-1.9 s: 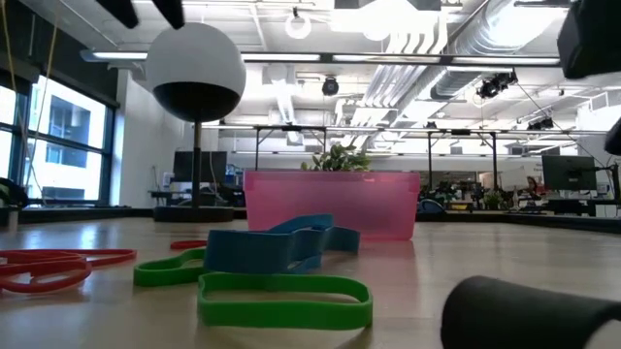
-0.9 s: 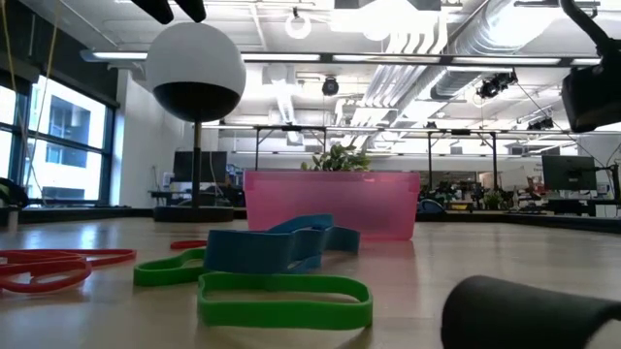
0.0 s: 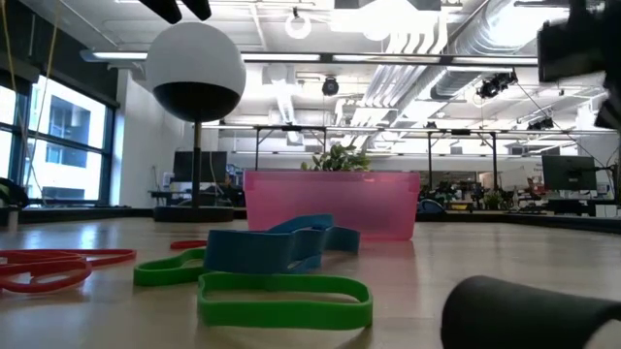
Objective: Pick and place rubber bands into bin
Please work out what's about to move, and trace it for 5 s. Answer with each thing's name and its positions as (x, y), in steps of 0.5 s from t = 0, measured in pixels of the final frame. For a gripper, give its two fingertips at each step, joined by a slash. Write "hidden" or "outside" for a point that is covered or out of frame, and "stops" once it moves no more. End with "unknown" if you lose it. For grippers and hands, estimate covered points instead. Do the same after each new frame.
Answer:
thin tan rubber band: hidden (619, 257) (619, 257) (619, 257) (618, 256) hidden hidden hidden (574, 201) (439, 97) (363, 113)
robot's left gripper: (209, 6)/(183, 8) (211, 5)/(185, 8) (217, 2)/(196, 6) (217, 2)/(195, 6) (217, 2)/(195, 6) (216, 2)/(195, 7) (216, 2)/(195, 7) (216, 2)/(195, 6) (218, 1)/(197, 6) (219, 0)/(199, 6) outside
robot's right gripper: (614, 198)/(614, 198) (560, 136)/(560, 136) (610, 184)/(614, 194) outside outside outside outside outside (530, 172)/(530, 172) (438, 56)/(438, 56) (354, 70)/(354, 70)

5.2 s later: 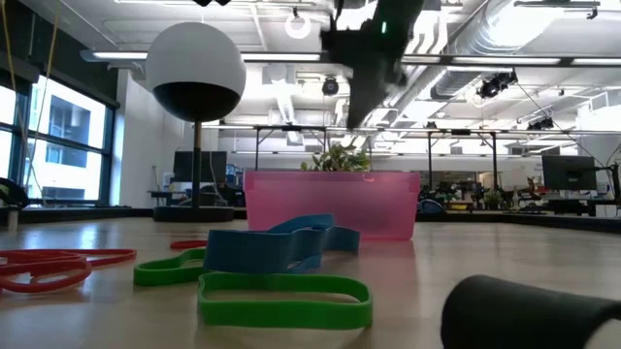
robot's left gripper: outside outside outside outside/(228, 4) (249, 19)/(240, 23) (304, 90)/(286, 70) (305, 187)/(297, 185) (303, 198)/(302, 201) (307, 227)/(303, 232) stops
robot's right gripper: (353, 126)/(353, 126) (347, 167)/(349, 168) (360, 150)/(366, 159) (492, 76)/(468, 100) outside outside outside outside outside outside outside

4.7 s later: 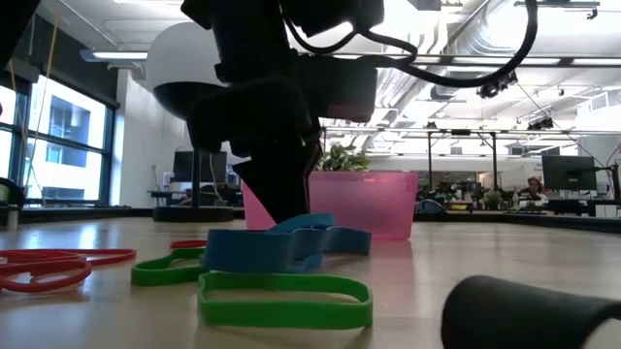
wide blue rubber band: (282, 248) (286, 242) (327, 143) (363, 46) (321, 139) (322, 163) hidden hidden hidden hidden hidden
small blue rubber band: (294, 235) (293, 233) (293, 221) (296, 245) stops
robot's left gripper: (305, 233)/(304, 234) (307, 218)/(307, 218) (370, 66)/(370, 66) (373, 6)/(373, 6) (335, 100)/(335, 100) (339, 120)/(339, 121) (340, 120)/(338, 123) (338, 54)/(326, 49) (296, 4)/(281, 1) stops

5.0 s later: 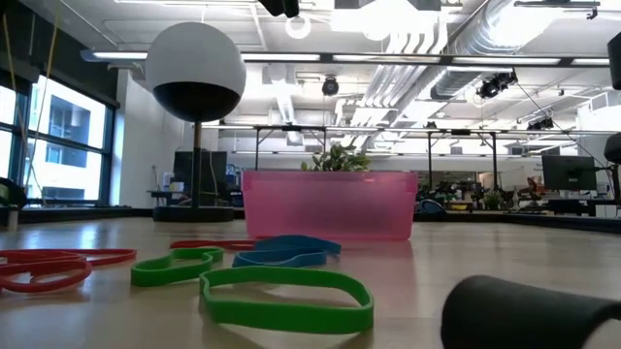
thin tan rubber band: hidden hidden hidden hidden hidden hidden (565, 114) (481, 91) (395, 99) (358, 148) (345, 174)
robot's left gripper: (295, 5)/(283, 3) (295, 5)/(283, 3) (295, 5)/(283, 3) (296, 5)/(284, 3) (296, 4)/(284, 3) (297, 4)/(286, 4) (304, 1)/(294, 0) outside stops
robot's right gripper: outside outside outside outside outside outside (585, 64)/(585, 64) (444, 28)/(444, 28) (383, 50)/(383, 50) (345, 107)/(345, 107) (341, 150)/(342, 152)

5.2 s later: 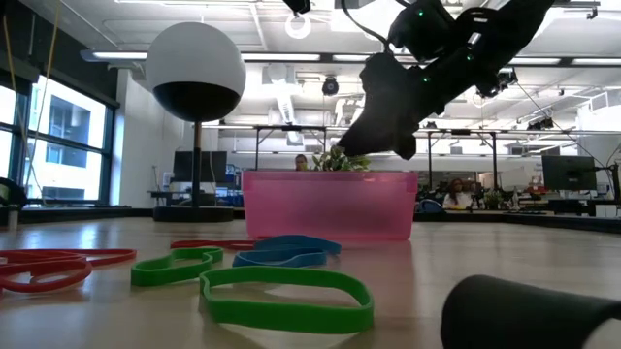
robot's left gripper: (308, 2)/(303, 0) (310, 6)/outside (300, 9)/outside (276, 18)/(262, 11) (254, 126)/(228, 123) (299, 167)/(273, 173) (297, 181)/(266, 189) (293, 220)/(258, 232) (293, 229)/(262, 238) (282, 233)/(269, 236) (282, 233)/(281, 233)
robot's right gripper: (340, 147)/(343, 153) (341, 135)/(342, 153) (346, 123)/(341, 145) (421, 83)/(400, 116) (578, 37)/(535, 81) outside/(608, 85) outside/(619, 83) outside/(607, 81) outside/(604, 79) outside/(599, 78) outside/(592, 77)

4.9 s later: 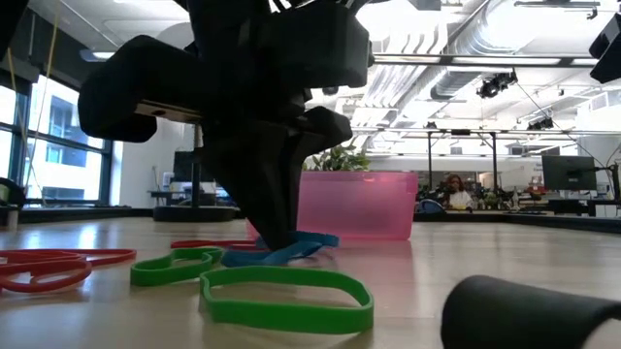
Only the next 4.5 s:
small blue rubber band: (296, 242) (322, 211) (351, 142) (370, 96) (350, 138) hidden hidden hidden hidden hidden
robot's left gripper: (284, 232)/(283, 233) (313, 185)/(313, 185) (406, 18)/(406, 18) (359, 93)/(359, 93) (337, 139)/(337, 139) (340, 142)/(338, 142) (334, 131)/(324, 128) (312, 32)/(291, 29) outside outside
robot's right gripper: outside/(594, 78) outside/(590, 76) outside/(590, 78) (614, 36)/(580, 74) (605, 31)/(573, 69) (605, 29)/(573, 68) outside/(589, 83) outside outside outside/(605, 226)

